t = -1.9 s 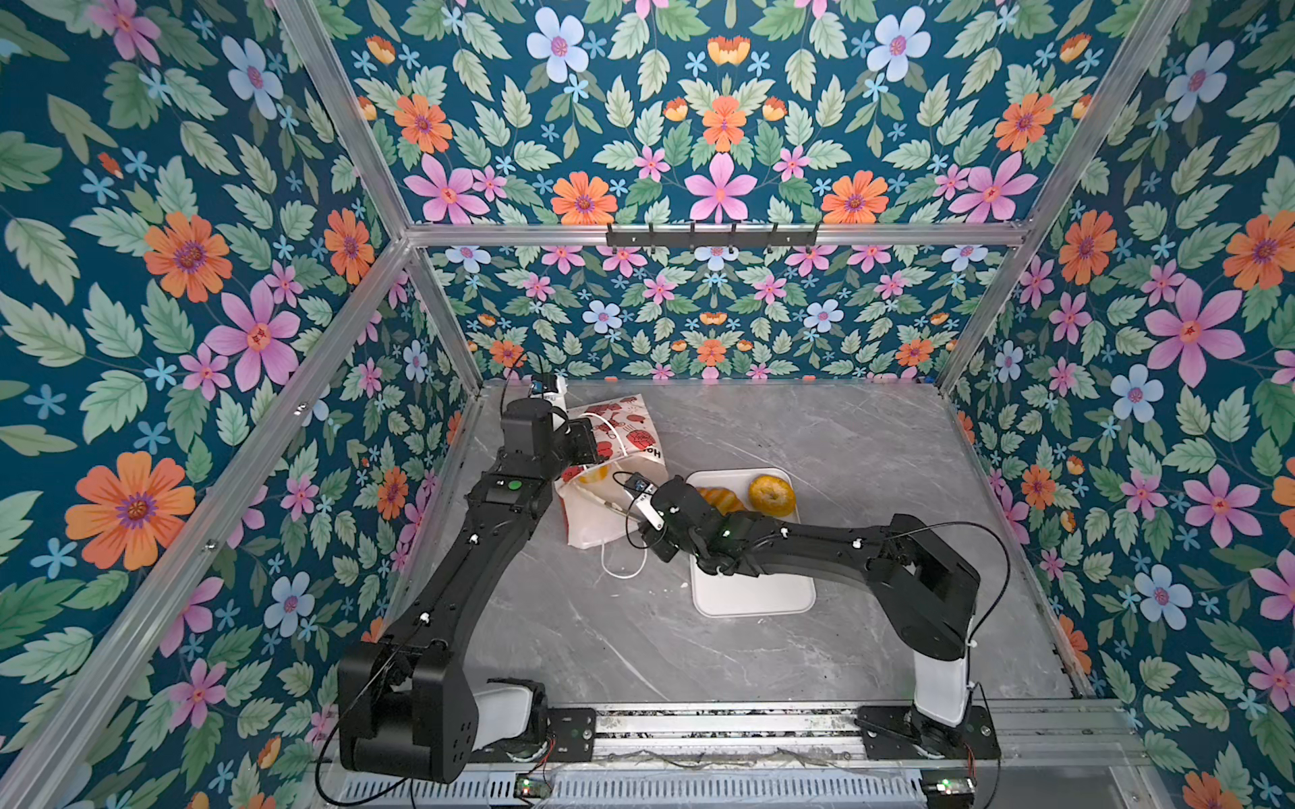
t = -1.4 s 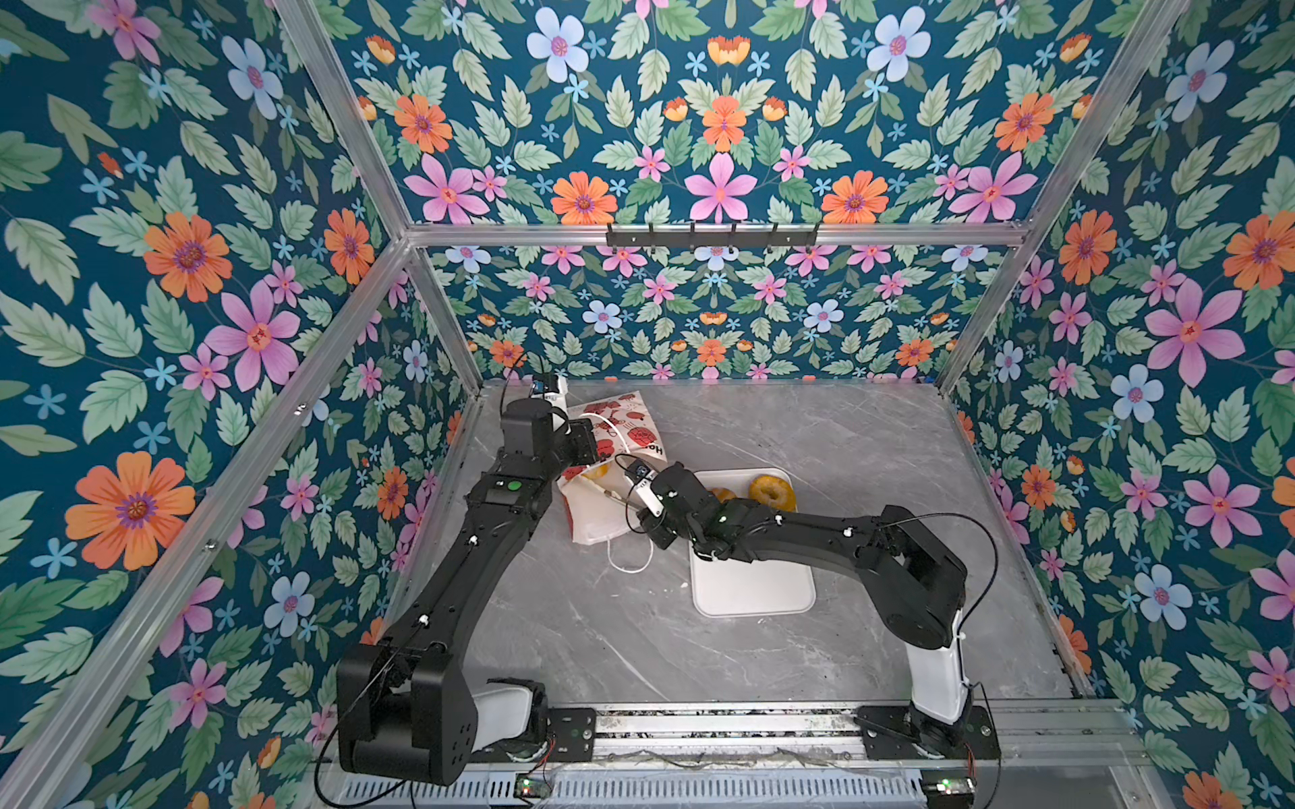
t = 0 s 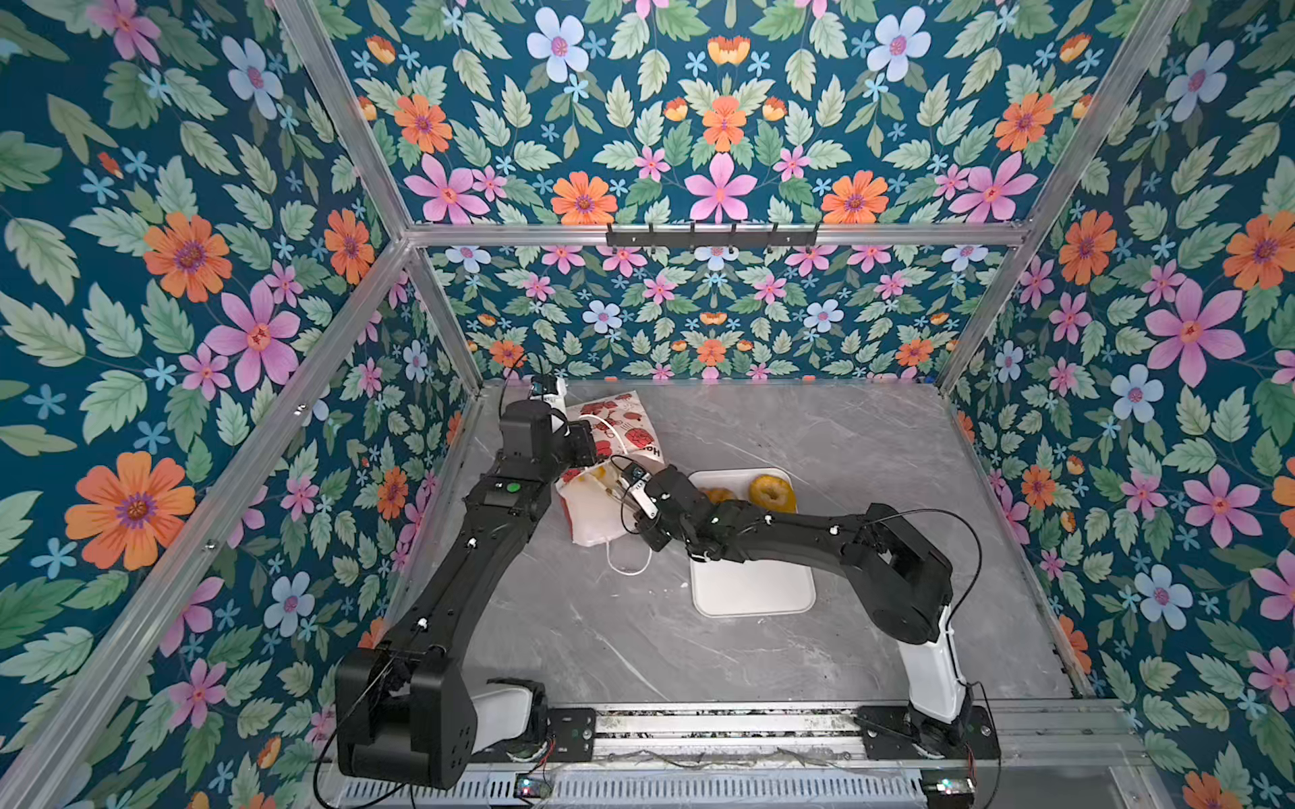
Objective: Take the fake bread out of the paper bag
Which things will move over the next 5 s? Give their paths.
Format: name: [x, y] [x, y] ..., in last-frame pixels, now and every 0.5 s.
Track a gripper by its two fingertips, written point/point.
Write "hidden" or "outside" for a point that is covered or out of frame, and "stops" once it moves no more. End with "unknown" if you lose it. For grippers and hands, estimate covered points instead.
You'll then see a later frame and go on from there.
braided bread roll: hidden [595, 471] [607, 479] [657, 504] [708, 528] [724, 538] [722, 542] stops
robot's right gripper: [638, 513]/[648, 503] [652, 525]/[662, 515] [681, 544]/[691, 534] [737, 588]/[747, 577] [791, 618]/[802, 608] [796, 628]/[808, 619] [783, 629]/[795, 621] [779, 636]/[798, 623] [776, 612]/[793, 597] [705, 587]/[719, 568] [666, 537]/[679, 522]

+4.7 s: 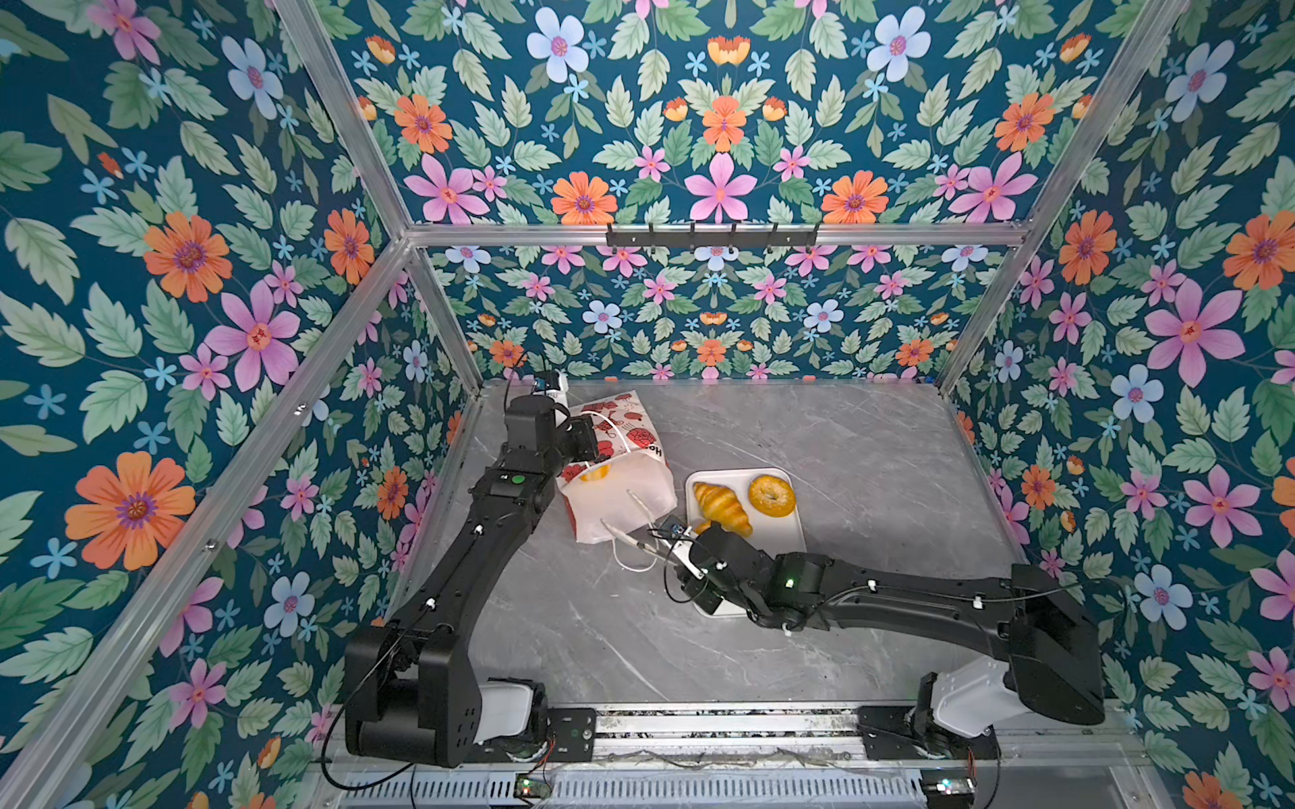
brown triangular pastry: hidden hidden hidden hidden hidden hidden [619, 463] [621, 474] [634, 481] [681, 481] [749, 494]
robot's right gripper: [679, 567]/[693, 550] [655, 516]/[669, 502] [650, 496]/[663, 483] [652, 490]/[665, 477] [651, 485]/[661, 475] [661, 493]/[671, 483] [670, 515]/[680, 505] [689, 531]/[698, 519] [712, 544]/[721, 532] [761, 558]/[771, 547] [810, 577]/[822, 567]

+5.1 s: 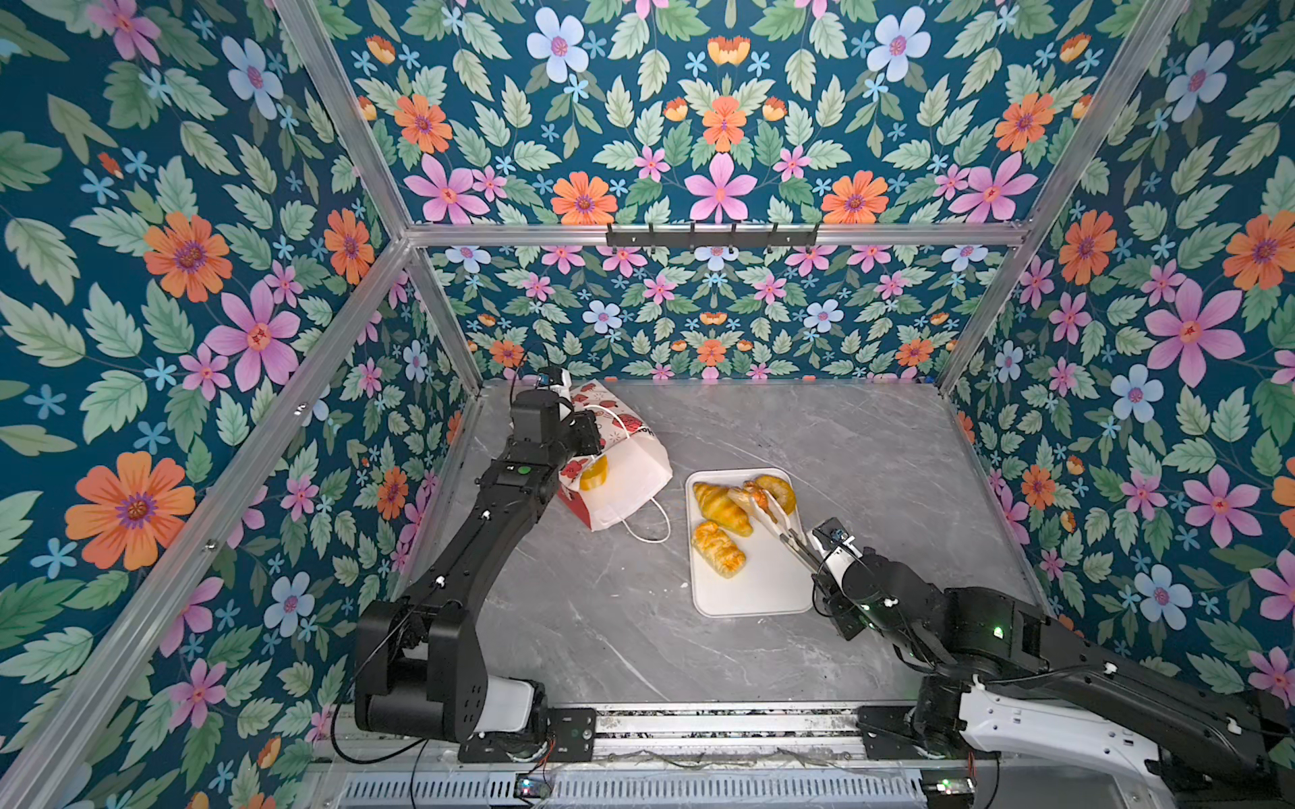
brown triangular pastry: [759, 496] [776, 499] [781, 508] [773, 526] [773, 530] [771, 531] [769, 532] [769, 532] [769, 532] hidden hidden
robot's right gripper: [814, 578]/[827, 568] [825, 587]/[839, 579] [822, 584]/[836, 577] [803, 608]/[816, 601] [800, 614]/[813, 607] [797, 617]/[815, 608] [794, 601]/[809, 592] [731, 576]/[744, 566] [663, 530]/[675, 520] [651, 540]/[664, 529] [650, 533]/[665, 521]

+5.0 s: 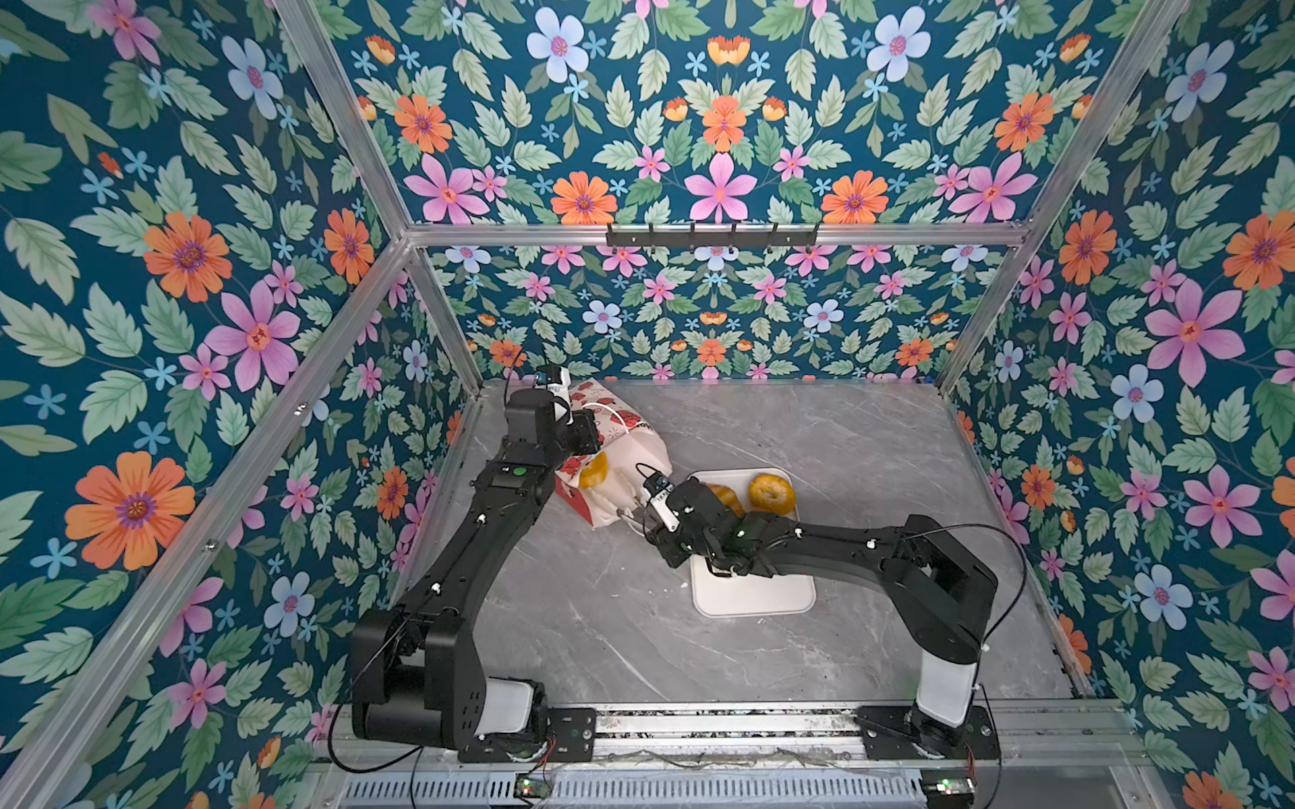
curved croissant: [591, 469] [591, 469] [591, 469] [591, 466] [598, 468] [608, 491] [648, 518] [674, 537] [690, 549] [706, 574] [718, 591]
robot's right gripper: [651, 533]/[665, 522] [645, 525]/[663, 512] [636, 519]/[653, 506] [632, 513]/[647, 500] [637, 510]/[646, 502] [660, 538]/[670, 530] [707, 567]/[717, 560] [739, 590]/[748, 586] [757, 591]/[765, 591] [773, 619]/[780, 623] [780, 632]/[787, 639]

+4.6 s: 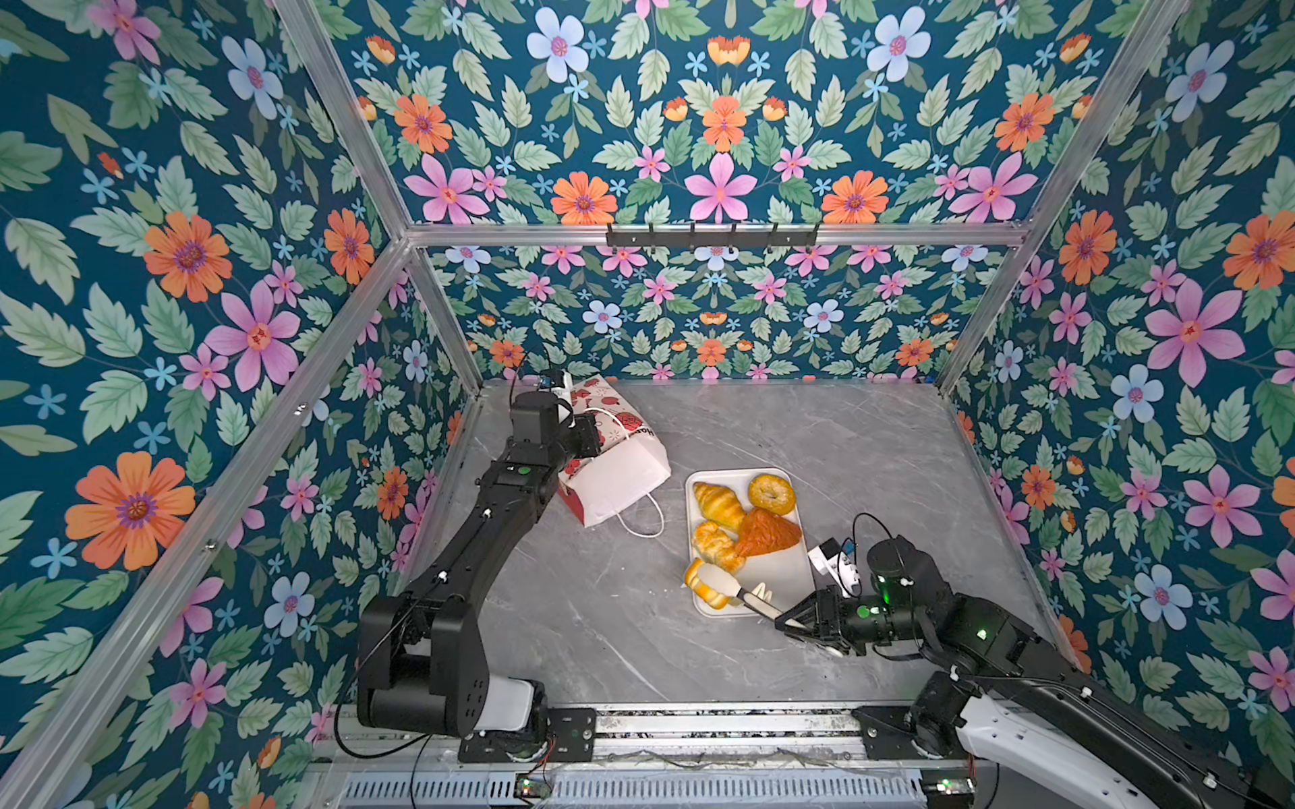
curved croissant: [710, 582] [720, 595] [731, 593] [728, 591] [739, 593] [742, 589] [736, 591] [722, 593] stops
robot's right gripper: [775, 624]/[783, 630] [783, 633]/[790, 641] [791, 633]/[797, 642] [788, 631]/[793, 641] [798, 634]/[806, 647] [806, 633]/[815, 648] [813, 628]/[823, 643] [801, 622]/[810, 633] [782, 627]/[791, 635] [788, 627]/[797, 634] [798, 637]/[811, 635]

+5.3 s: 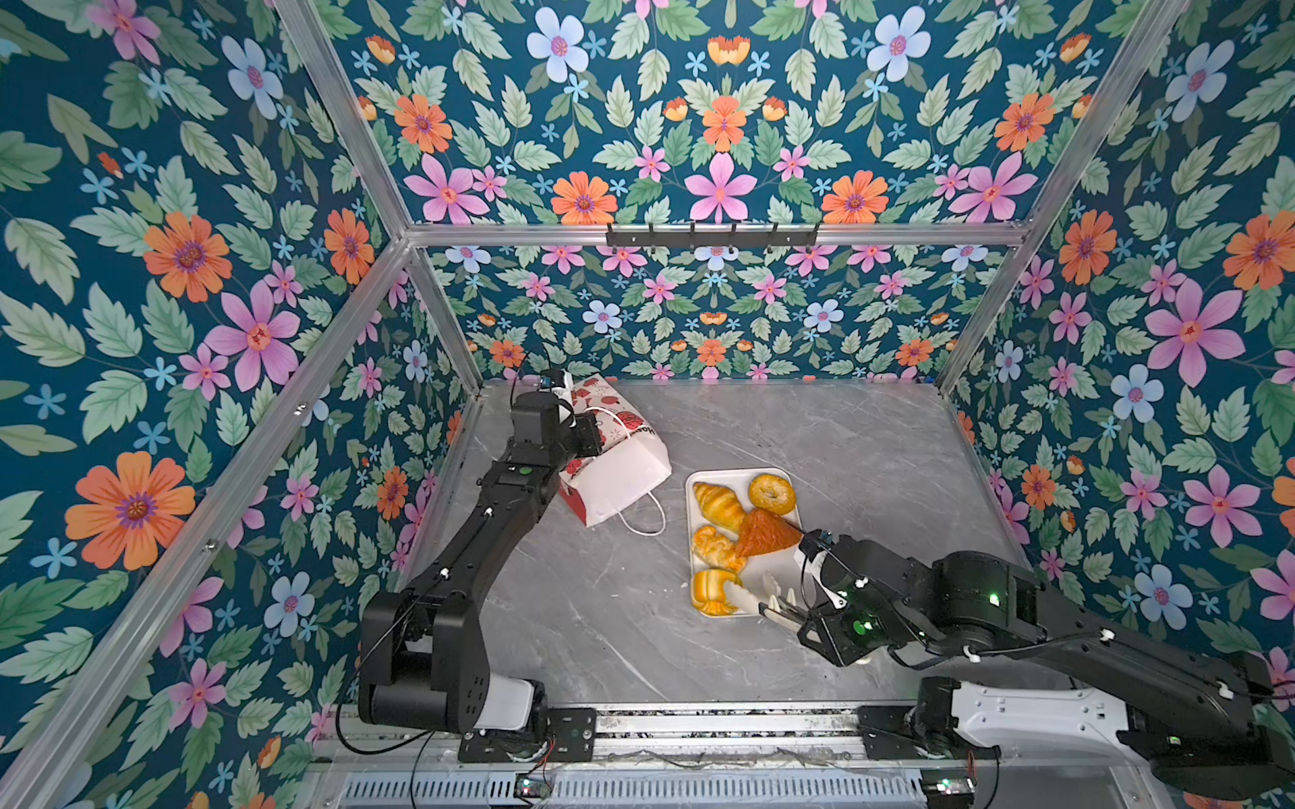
curved croissant: [714, 591] [716, 591] [716, 591] [716, 591] [716, 591] [713, 589] [711, 587] [732, 585] [760, 583] [779, 584] [781, 585]
robot's right gripper: [801, 637]/[819, 628] [804, 636]/[821, 621] [804, 641]/[816, 618] [801, 651]/[811, 624] [796, 647]/[804, 621] [791, 638]/[800, 616] [785, 636]/[792, 619] [798, 640]/[807, 624] [828, 648]/[841, 639] [836, 653]/[849, 648] [832, 653]/[854, 648]

